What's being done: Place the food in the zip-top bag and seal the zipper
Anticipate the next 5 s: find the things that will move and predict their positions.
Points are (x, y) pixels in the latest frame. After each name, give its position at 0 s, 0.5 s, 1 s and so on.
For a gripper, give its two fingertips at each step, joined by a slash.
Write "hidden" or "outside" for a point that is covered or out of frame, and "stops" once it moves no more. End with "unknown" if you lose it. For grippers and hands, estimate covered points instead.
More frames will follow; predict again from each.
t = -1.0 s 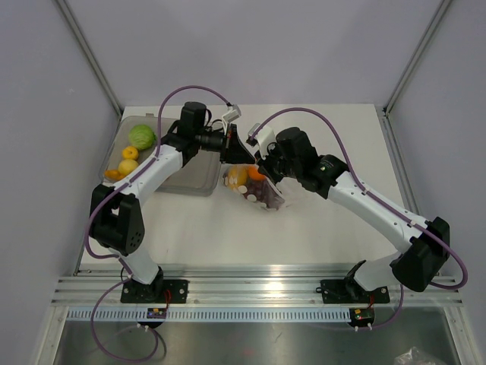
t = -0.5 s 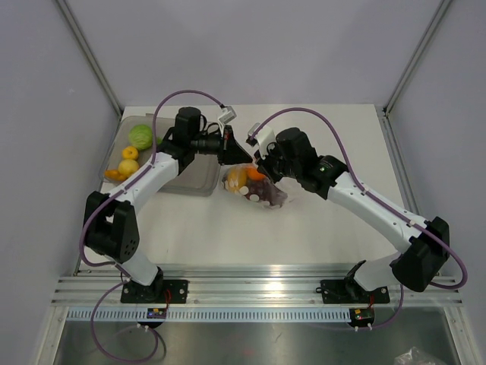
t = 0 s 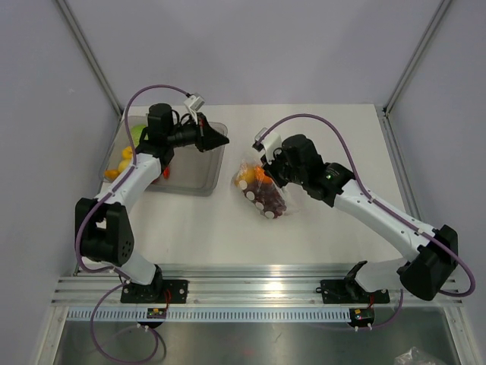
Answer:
clear zip-top bag of fruit: (262, 189) (267, 190) (269, 190) (269, 191) (270, 192) (271, 191) (272, 190) (278, 192) (285, 195) stops
robot's left gripper: (230, 140)/(230, 140) (235, 138)/(242, 151) (254, 149)/(257, 166) (262, 152)/(263, 164) (264, 163)/(264, 163) (258, 166)/(258, 166) (250, 162)/(250, 162) (242, 152)/(243, 154) (244, 147)/(251, 175) (260, 160)/(262, 181) (265, 175)/(265, 175)
robot's right gripper: (267, 170)/(267, 170) (274, 173)/(274, 173) (274, 173)/(274, 173) (272, 173)/(272, 173) (272, 174)/(272, 174) (270, 173)/(270, 173) (271, 170)/(271, 170) (281, 179)/(281, 179) (282, 174)/(282, 174) stops

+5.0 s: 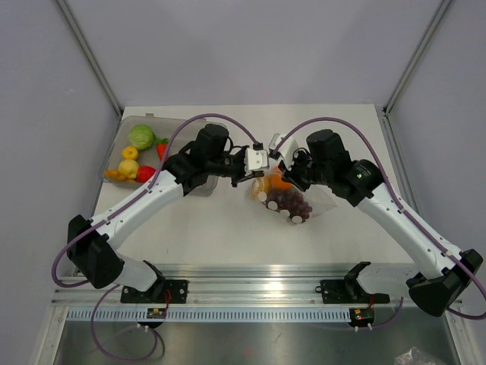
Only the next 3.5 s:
clear zip-top bag of fruit: (288, 195) (284, 202) (279, 199) (265, 191) (264, 183) (276, 166) (308, 186) (308, 186)
robot's left gripper: (265, 175)/(265, 175) (263, 177)/(263, 177) (253, 169)/(253, 169) (237, 159)/(237, 159) (232, 155)/(232, 155) (251, 119)/(254, 124) (226, 108)/(244, 128) (181, 148)/(208, 154)
robot's right gripper: (283, 176)/(283, 176) (283, 186)/(283, 186) (287, 188)/(287, 188) (296, 192)/(296, 192) (302, 194)/(302, 194) (318, 154)/(318, 154) (318, 169)/(347, 159) (327, 167)/(356, 172)

